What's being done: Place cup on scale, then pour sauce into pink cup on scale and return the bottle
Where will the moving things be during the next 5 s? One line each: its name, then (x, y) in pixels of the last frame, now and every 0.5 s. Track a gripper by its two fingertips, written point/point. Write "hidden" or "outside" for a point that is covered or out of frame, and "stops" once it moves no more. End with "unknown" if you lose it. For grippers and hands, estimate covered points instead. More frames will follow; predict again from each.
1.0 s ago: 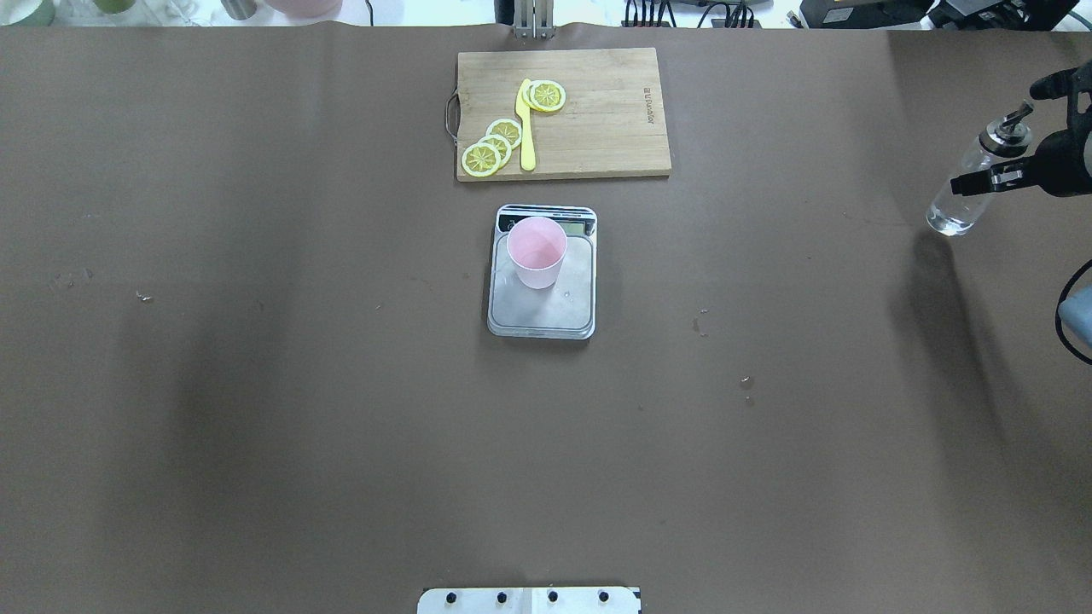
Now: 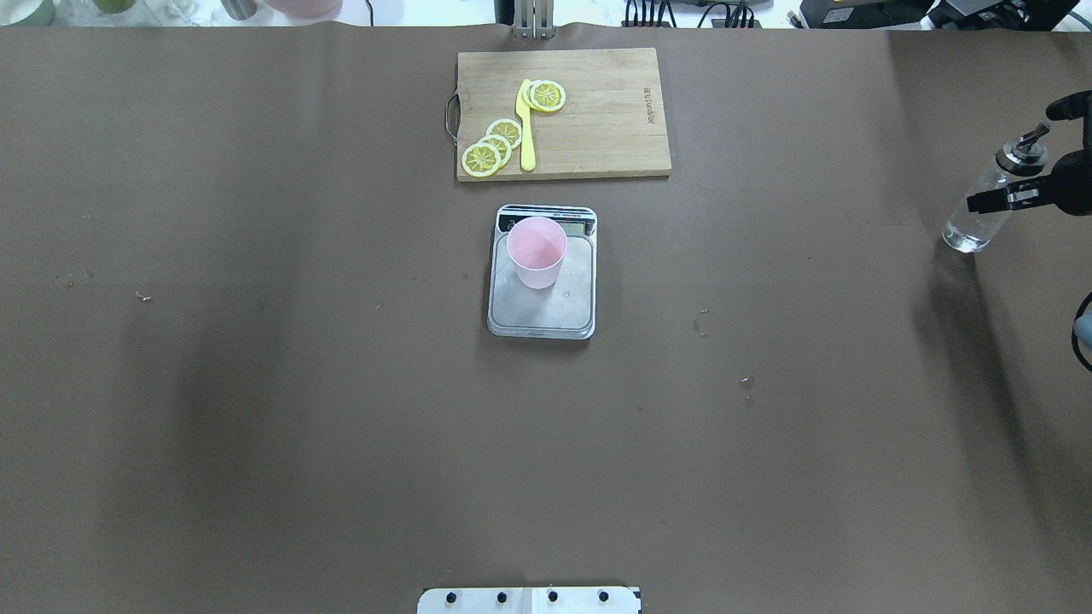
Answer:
robot's right gripper: (970, 205)/(1010, 196) (969, 207)/(1009, 197) (959, 206)/(998, 195) stops

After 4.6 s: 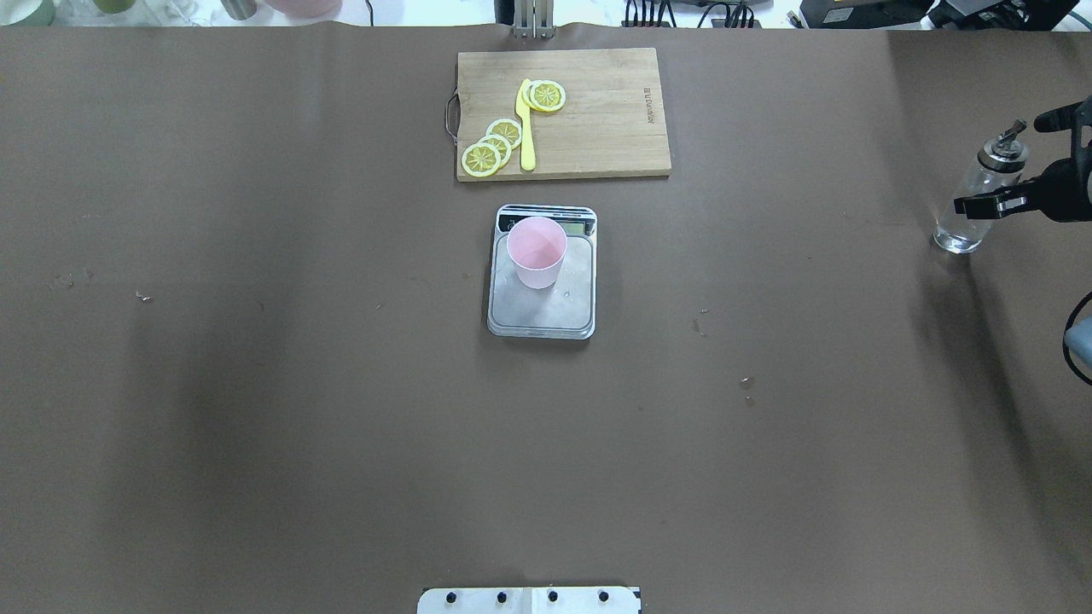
robot's right gripper: (957, 207)/(994, 195) (956, 206)/(995, 194) (952, 209)/(1006, 192) (957, 213)/(1011, 196) (997, 242)/(1052, 225) (1065, 260)/outside outside outside outside outside outside

